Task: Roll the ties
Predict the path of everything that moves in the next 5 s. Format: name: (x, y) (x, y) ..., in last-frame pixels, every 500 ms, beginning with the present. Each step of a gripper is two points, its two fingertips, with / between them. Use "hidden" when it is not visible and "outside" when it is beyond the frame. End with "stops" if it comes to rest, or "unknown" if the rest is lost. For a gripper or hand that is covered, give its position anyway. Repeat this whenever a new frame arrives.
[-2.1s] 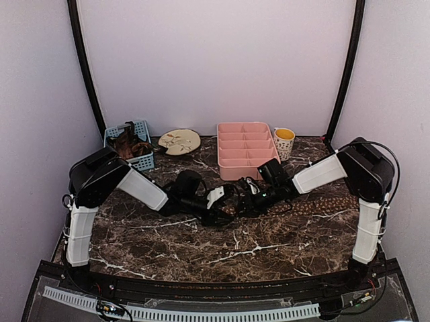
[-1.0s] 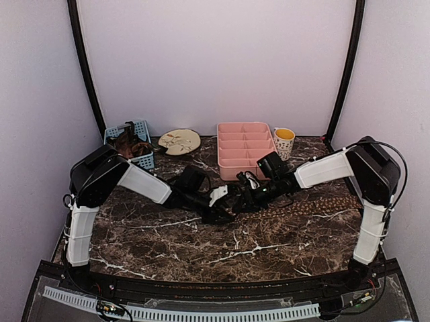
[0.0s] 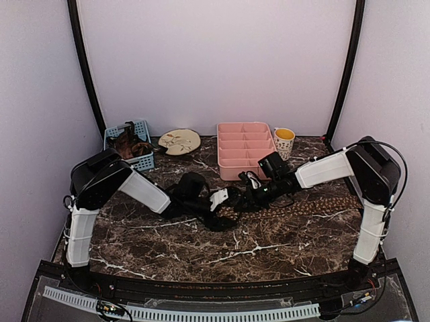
robot's left gripper: (233, 209)/(236, 225) (230, 216)/(231, 221) (229, 215)/(230, 222) (229, 216)/(230, 221) (220, 213)/(223, 225) (216, 214)/(218, 227) (229, 215)/(231, 223) (236, 214)/(238, 222) (235, 217)/(236, 223) (235, 216)/(236, 223) (232, 214)/(234, 230)
robot's right gripper: (235, 210)/(236, 210) (232, 211)/(233, 212) (231, 215)/(235, 216) (231, 214)/(236, 216) (235, 217)/(235, 217) (237, 218)/(238, 218) (237, 218)/(238, 218) (237, 218)/(238, 219) (241, 208)/(248, 211) (234, 215)/(238, 217) (239, 219)/(240, 220)

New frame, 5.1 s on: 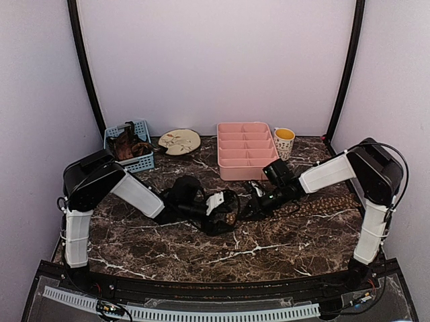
robot's left gripper: (231, 212)/(234, 230) (238, 215)/(240, 226) (238, 220)/(239, 227) (233, 220)/(234, 227) (229, 222)/(229, 228) (228, 221)/(228, 229) (220, 218)/(223, 234) (229, 221)/(230, 227) (228, 221)/(229, 227) (221, 221)/(223, 234) (230, 219)/(231, 227)
robot's right gripper: (240, 219)/(240, 219) (241, 219)/(241, 219) (239, 215)/(244, 217) (238, 216)/(238, 217) (226, 215)/(230, 217) (228, 218)/(229, 219) (233, 221)/(234, 221) (234, 219)/(236, 220) (235, 221)/(236, 222) (236, 225)/(237, 225) (236, 225)/(236, 225)

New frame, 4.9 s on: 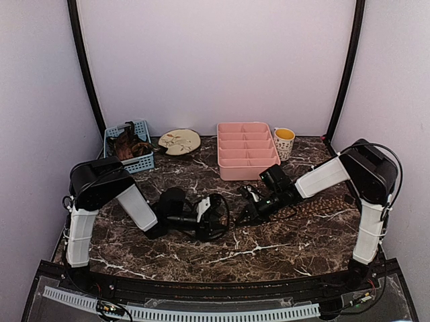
brown patterned tie: (296, 211) (296, 211) (295, 211) (295, 211) (294, 211) (292, 211) (292, 211) (292, 211) (289, 212) stops
robot's left gripper: (227, 221)/(228, 229) (235, 219)/(236, 228) (231, 221)/(232, 226) (230, 221)/(231, 227) (230, 221)/(231, 227) (227, 218)/(230, 232) (211, 202)/(220, 225) (222, 212)/(228, 233) (233, 219)/(234, 226) (225, 223)/(226, 229) (225, 223)/(227, 229)
robot's right gripper: (236, 225)/(236, 225) (235, 225)/(236, 225) (237, 217)/(243, 219) (226, 214)/(232, 217) (230, 219)/(237, 221) (232, 220)/(233, 220) (238, 222)/(239, 222) (237, 222)/(238, 222) (235, 221)/(238, 222) (223, 213)/(229, 214) (223, 219)/(231, 219)

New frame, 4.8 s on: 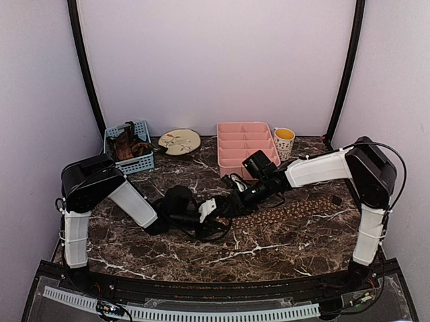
robot's left gripper: (225, 223)/(226, 229) (225, 223)/(227, 229) (223, 219)/(227, 233) (224, 217)/(230, 235) (238, 218)/(240, 226) (230, 222)/(231, 229) (230, 223)/(231, 229) (229, 221)/(232, 232) (228, 221)/(232, 238) (239, 221)/(241, 229) (234, 223)/(236, 230)
robot's right gripper: (220, 216)/(226, 217) (223, 218)/(228, 219) (229, 220)/(229, 220) (239, 222)/(240, 222) (239, 222)/(239, 222) (230, 213)/(236, 215) (226, 219)/(231, 220) (229, 221)/(230, 221) (239, 224)/(239, 224) (240, 224)/(241, 224) (231, 221)/(238, 222)

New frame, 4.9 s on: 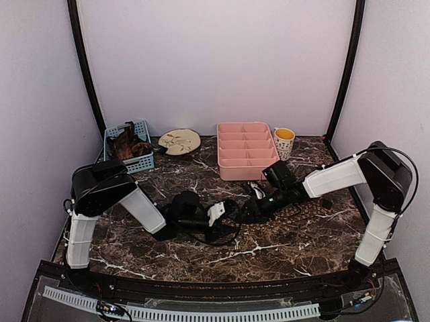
brown patterned tie: (279, 217) (279, 217) (279, 217) (279, 217) (279, 217) (279, 217) (278, 216) (277, 217) (277, 217) (273, 220) (269, 224)
robot's left gripper: (234, 223)/(236, 230) (233, 223)/(235, 231) (233, 223)/(235, 231) (231, 220)/(235, 235) (229, 220)/(234, 237) (240, 222)/(242, 229) (238, 223)/(240, 230) (234, 221)/(239, 237) (241, 219)/(244, 229) (230, 225)/(232, 231) (223, 224)/(225, 230)
robot's right gripper: (236, 221)/(242, 222) (225, 221)/(230, 222) (227, 224)/(233, 225) (231, 225)/(232, 225) (239, 226)/(240, 226) (240, 223)/(241, 224) (237, 223)/(239, 224) (242, 226)/(243, 226) (245, 225)/(245, 225) (246, 219)/(250, 220) (243, 223)/(246, 224)

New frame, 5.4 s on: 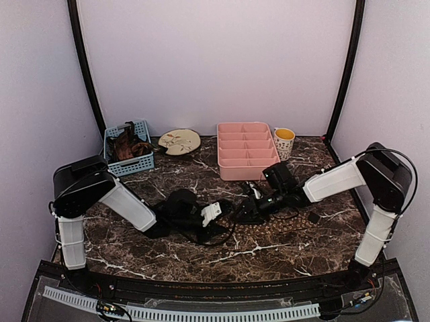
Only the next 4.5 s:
brown patterned tie: (269, 224) (269, 224) (269, 224) (268, 224) (267, 224) (266, 224) (264, 220) stops
robot's left gripper: (224, 224)/(226, 230) (223, 224)/(226, 231) (223, 223)/(225, 230) (220, 222)/(225, 239) (229, 221)/(232, 240) (234, 225)/(234, 236) (230, 225)/(231, 232) (225, 223)/(227, 229) stops
robot's right gripper: (231, 220)/(237, 223) (225, 224)/(229, 226) (226, 224)/(227, 225) (234, 230)/(235, 230) (238, 230)/(238, 231) (238, 231)/(240, 232) (238, 222)/(243, 224) (239, 224)/(243, 226) (235, 218)/(241, 220) (222, 216)/(227, 218)

